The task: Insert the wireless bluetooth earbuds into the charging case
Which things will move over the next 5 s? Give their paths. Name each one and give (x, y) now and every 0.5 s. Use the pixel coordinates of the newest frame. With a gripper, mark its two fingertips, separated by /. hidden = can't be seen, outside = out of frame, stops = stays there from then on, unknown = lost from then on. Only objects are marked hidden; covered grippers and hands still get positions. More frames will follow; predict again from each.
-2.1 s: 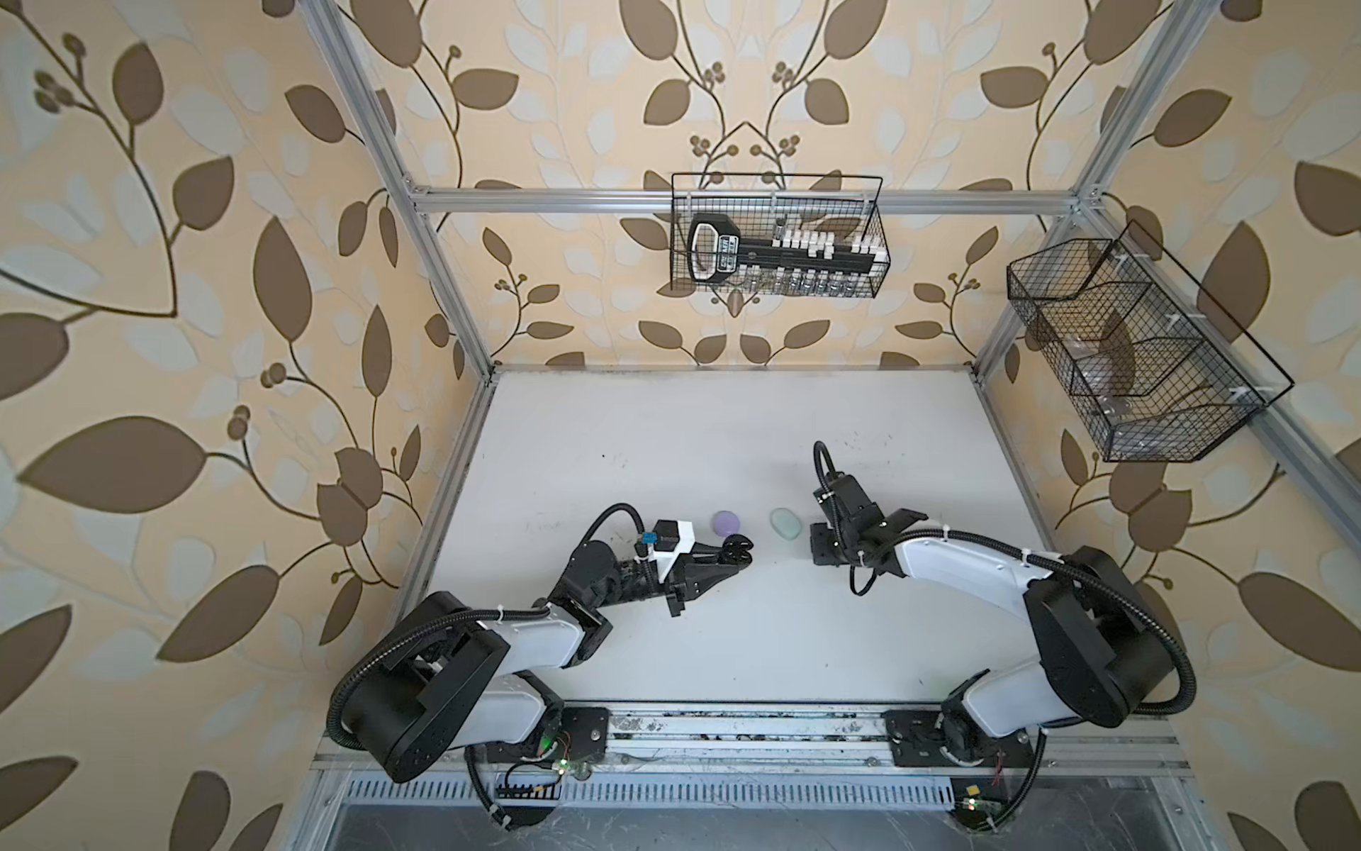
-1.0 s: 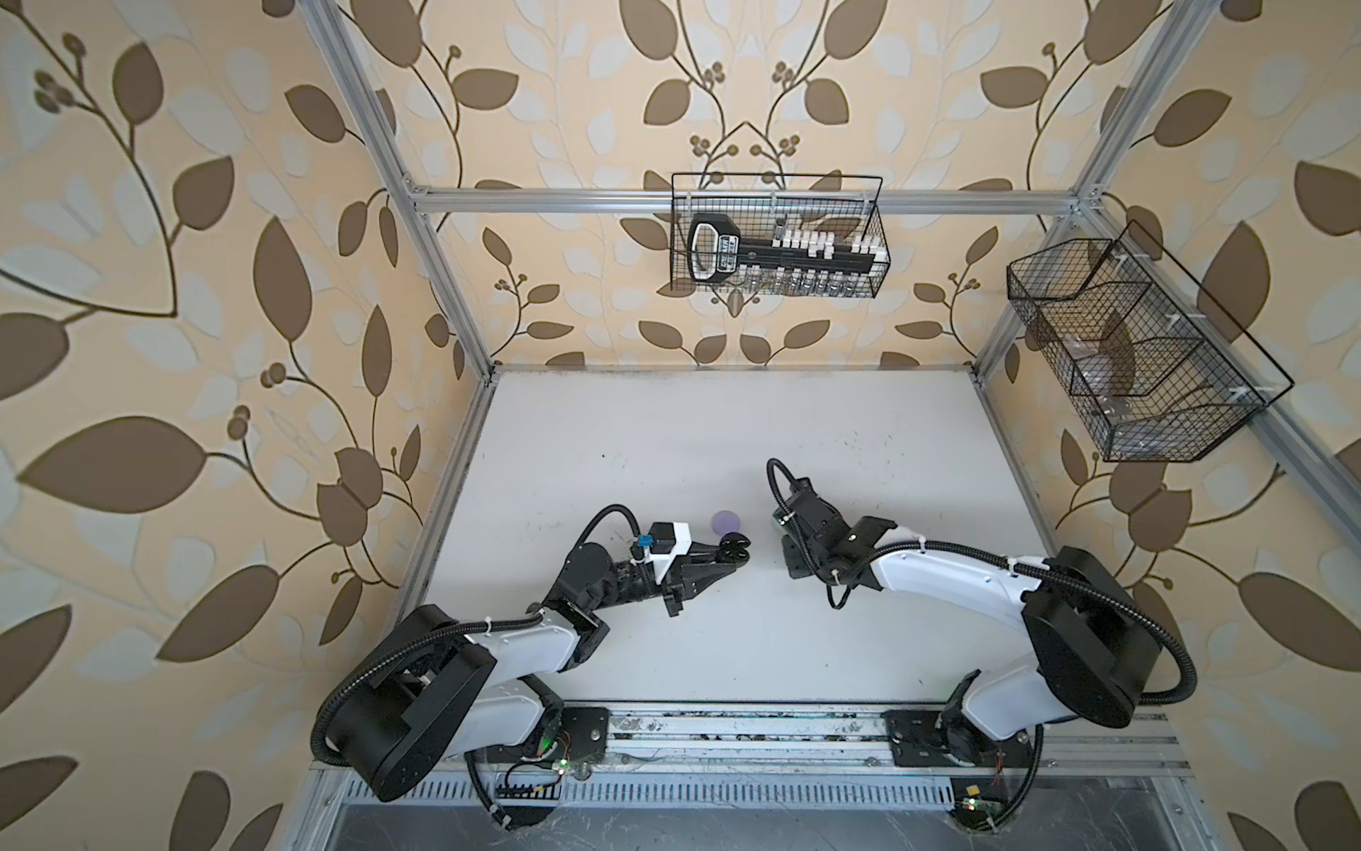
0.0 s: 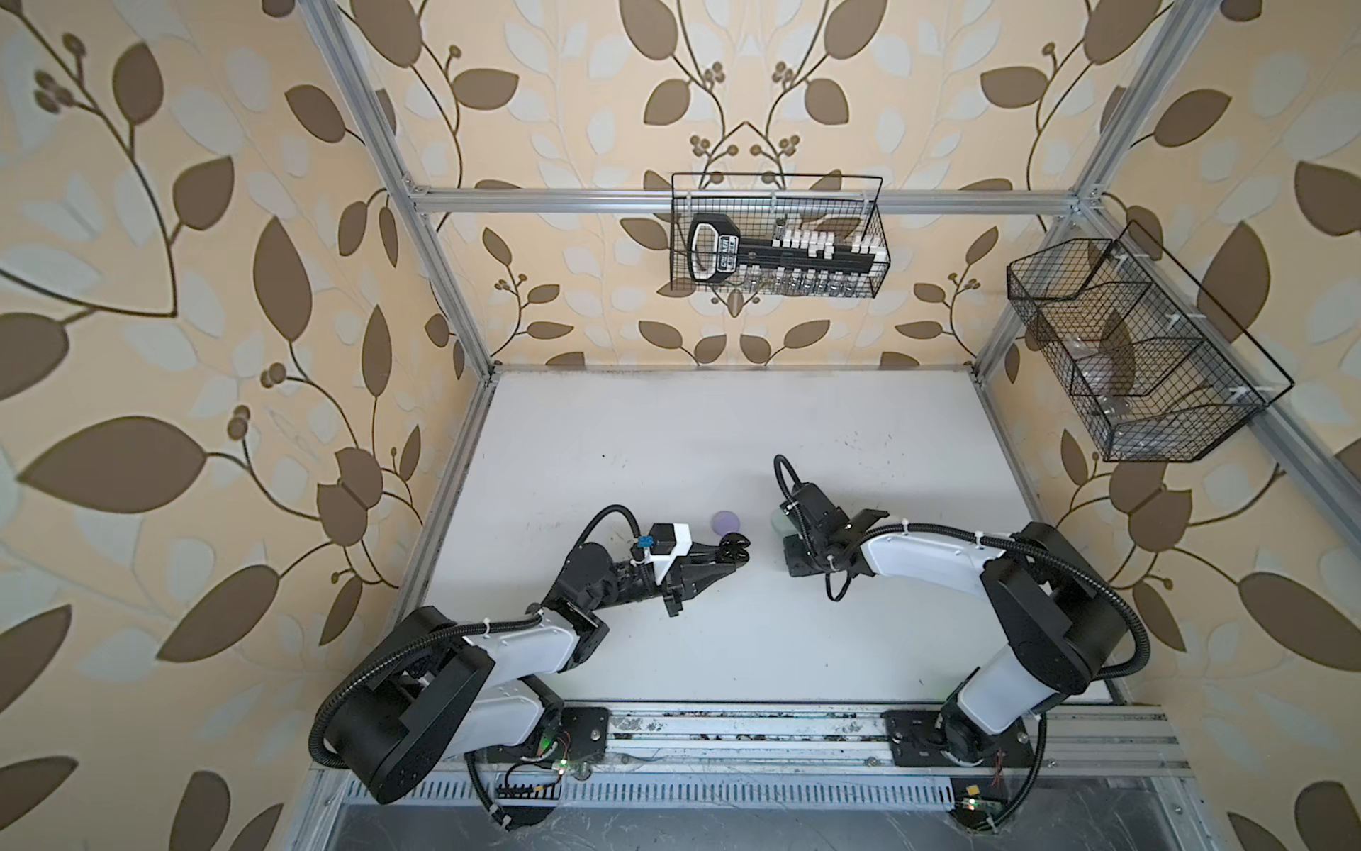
black earbud: hidden hidden hidden (759, 534) (738, 534) hidden hidden hidden hidden hidden (725, 547)
right gripper: (802, 566)/(802, 557) (802, 566)/(802, 559) (785, 555)/(786, 549) (762, 541)/(766, 535) (734, 536)/(738, 529) (720, 532)/(724, 526) (712, 534)/(719, 528) (710, 534)/(717, 528) (710, 534)/(716, 527) (715, 532)/(723, 525) (746, 530)/(765, 525)

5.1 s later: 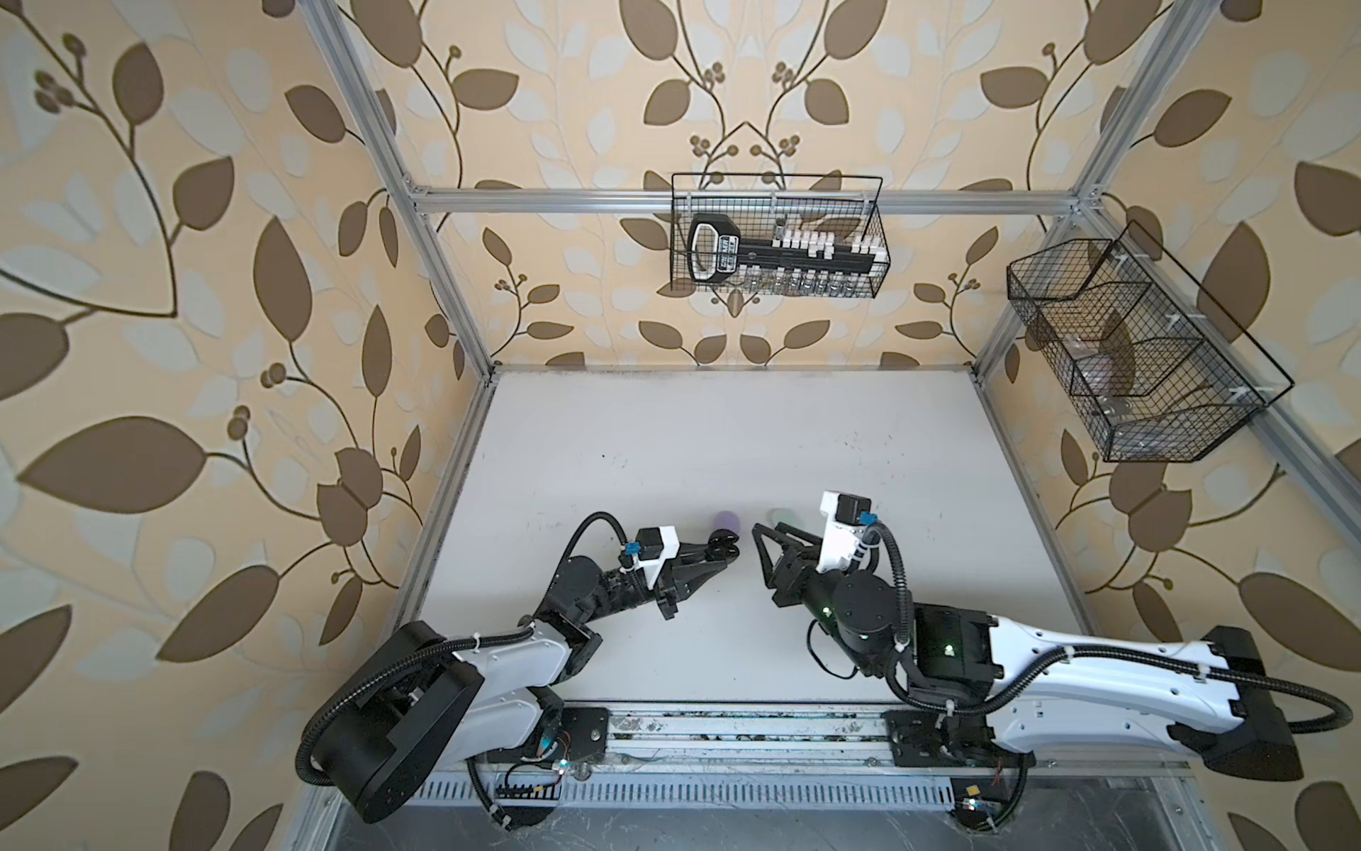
black earbud: hidden (838, 555) hidden hidden hidden hidden hidden hidden (758, 541) (728, 544) (725, 543)
right gripper: (755, 530)/(776, 525) (842, 560)/(853, 536) (836, 574)/(838, 555) (830, 566)/(833, 549) (829, 561)/(830, 547) (831, 560)/(831, 551) (831, 560)/(831, 554) (809, 556)/(810, 549) (756, 545)/(761, 537) (726, 547)/(732, 539) (723, 545)/(729, 536)

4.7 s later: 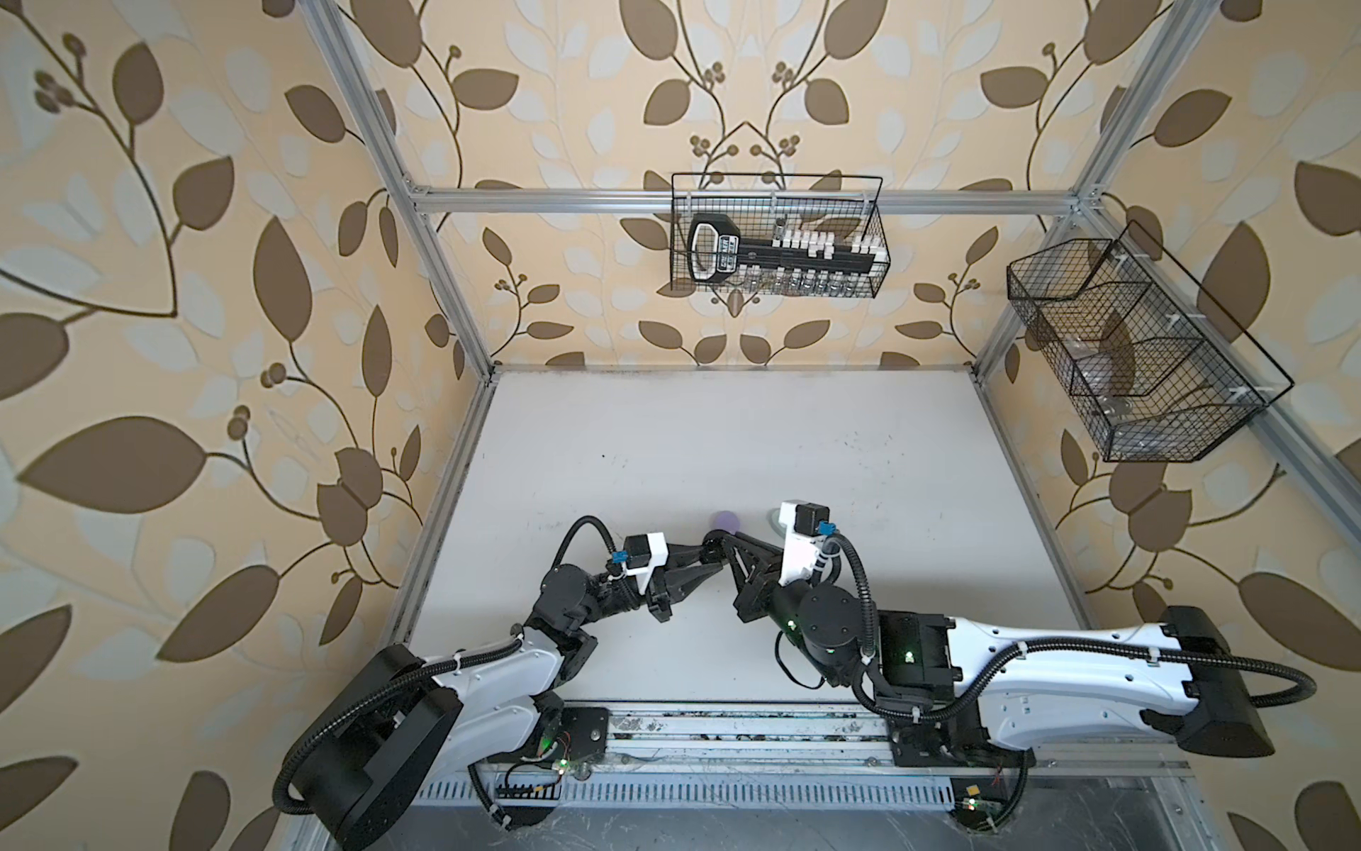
black round charging case: (715, 547) (715, 547) (712, 547) (712, 547) (712, 549) (715, 552) (716, 553) (716, 539) (720, 513) (726, 500) (742, 544)
left gripper: (721, 564)/(710, 547) (721, 564)/(710, 547) (719, 564)/(708, 547) (719, 564)/(708, 547) (719, 566)/(708, 549) (720, 569)/(711, 552) (721, 570)/(711, 553) (723, 555)/(711, 539) (726, 527)/(712, 513) (732, 513)/(717, 499) (745, 555)/(738, 536)
right gripper: (723, 545)/(729, 536) (723, 545)/(729, 536) (721, 543)/(727, 534) (719, 543)/(725, 534) (704, 549)/(712, 536) (743, 516)/(760, 510) (736, 514)/(758, 507) (748, 508)/(776, 504) (811, 475)/(850, 483) (866, 455)/(919, 472) (890, 487)/(963, 503)

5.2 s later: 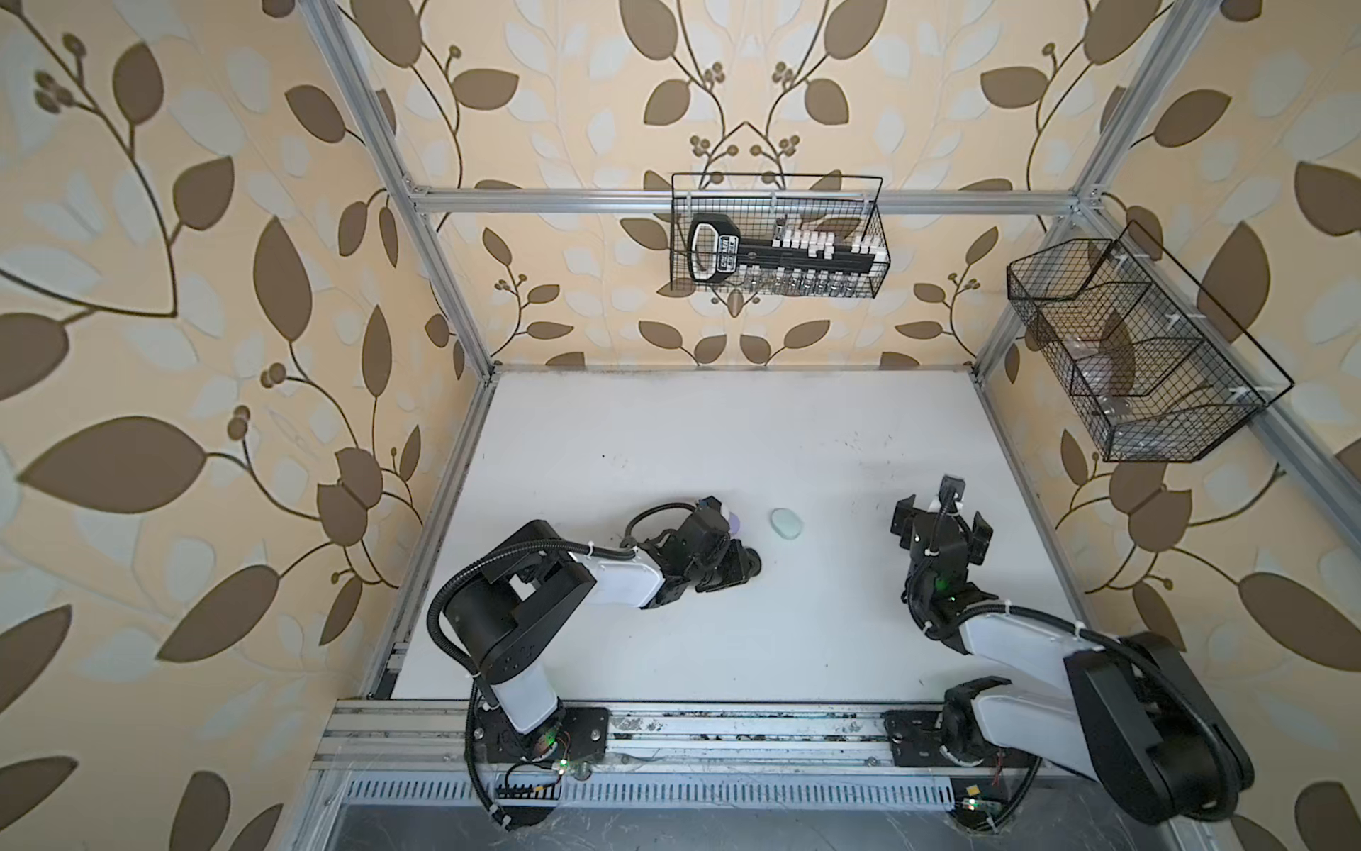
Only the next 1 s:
left gripper: (751, 572)/(746, 551) (740, 547)/(734, 521) (621, 496)/(544, 502)

